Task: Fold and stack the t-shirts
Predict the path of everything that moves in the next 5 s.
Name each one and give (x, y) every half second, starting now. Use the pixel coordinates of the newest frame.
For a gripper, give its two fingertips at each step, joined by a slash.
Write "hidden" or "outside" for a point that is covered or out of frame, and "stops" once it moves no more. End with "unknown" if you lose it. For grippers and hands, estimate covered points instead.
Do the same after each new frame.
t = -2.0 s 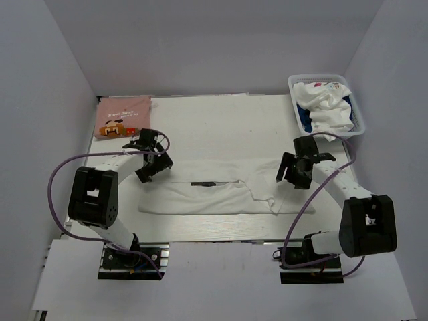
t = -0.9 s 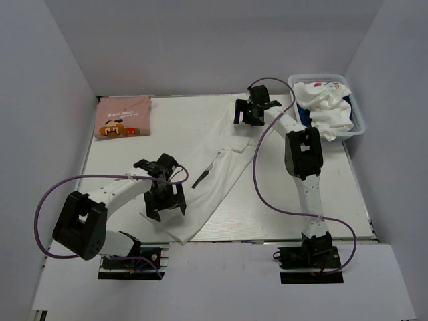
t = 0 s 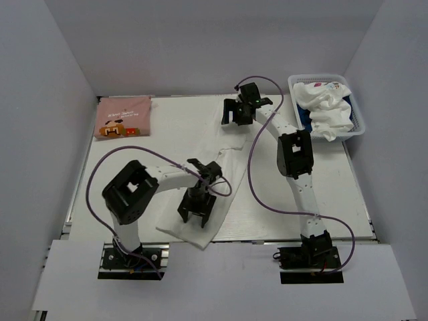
white t-shirt: (214, 171) (233, 168) (241, 167) (241, 167) (241, 167) (241, 167) (240, 160) (239, 149) (238, 142) stops
robot's left gripper: (188, 222)/(204, 227) (247, 214)/(265, 219) (222, 213)/(242, 222) (212, 231)/(229, 237) (224, 236)/(225, 237) (223, 238)/(223, 238) (227, 225)/(227, 225) (223, 173)/(223, 173) (221, 152)/(221, 152) (208, 143)/(225, 140) (196, 157)/(215, 153)
robot's right gripper: (223, 124)/(239, 124) (221, 113)/(235, 113) (250, 114)/(269, 115) (265, 190)/(283, 196) (264, 216)/(283, 223) (267, 229)/(275, 232) (267, 208)/(267, 208) (260, 166)/(260, 166) (254, 145)/(254, 145) (244, 135)/(260, 142) (253, 158)/(270, 165)

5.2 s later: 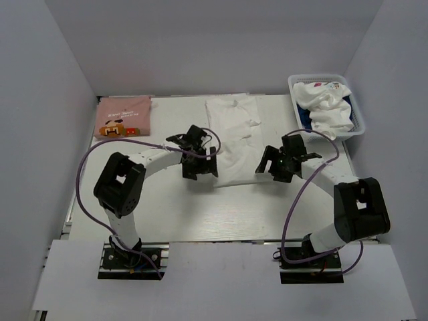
white t-shirt: (237, 140) (237, 140) (237, 140) (238, 151) (239, 141) (240, 136) (237, 130) (235, 128) (235, 128) (234, 128) (193, 128)
robot's left gripper: (197, 178)/(217, 175) (212, 187)/(220, 186) (220, 187)/(220, 187) (215, 198)/(215, 198) (220, 160)/(220, 160) (212, 127)/(212, 127) (210, 115)/(210, 115) (193, 118)/(209, 112) (209, 131)/(220, 128) (214, 132)/(214, 132) (175, 124)/(175, 124)
robot's right gripper: (256, 171)/(273, 178) (259, 172)/(275, 180) (266, 180)/(266, 180) (270, 188)/(270, 188) (273, 154)/(273, 154) (266, 118)/(266, 118) (259, 104)/(259, 104) (248, 102)/(261, 108) (251, 114)/(266, 120) (257, 118)/(273, 122) (263, 130)/(280, 134)

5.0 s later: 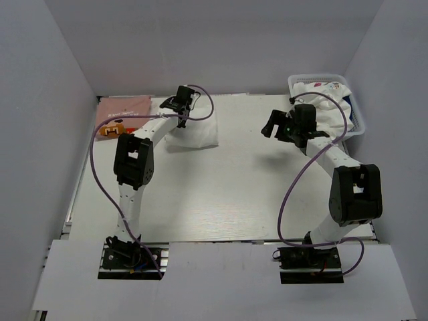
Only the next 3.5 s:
white t-shirt: (192, 128) (170, 124) (156, 115) (135, 108) (123, 107) (118, 114) stops
robot's left gripper: (173, 123)/(173, 123) (150, 115)/(150, 115) (139, 98)/(139, 98) (112, 89)/(112, 89) (102, 98)/(103, 98) (89, 102)/(108, 104) (124, 102)/(145, 101) (172, 147)/(194, 147)
robot's right gripper: (263, 131)/(280, 134) (265, 131)/(282, 134) (265, 136)/(283, 139) (264, 137)/(281, 139) (262, 138)/(280, 140) (263, 138)/(281, 141) (268, 143)/(286, 147) (275, 153)/(293, 159)

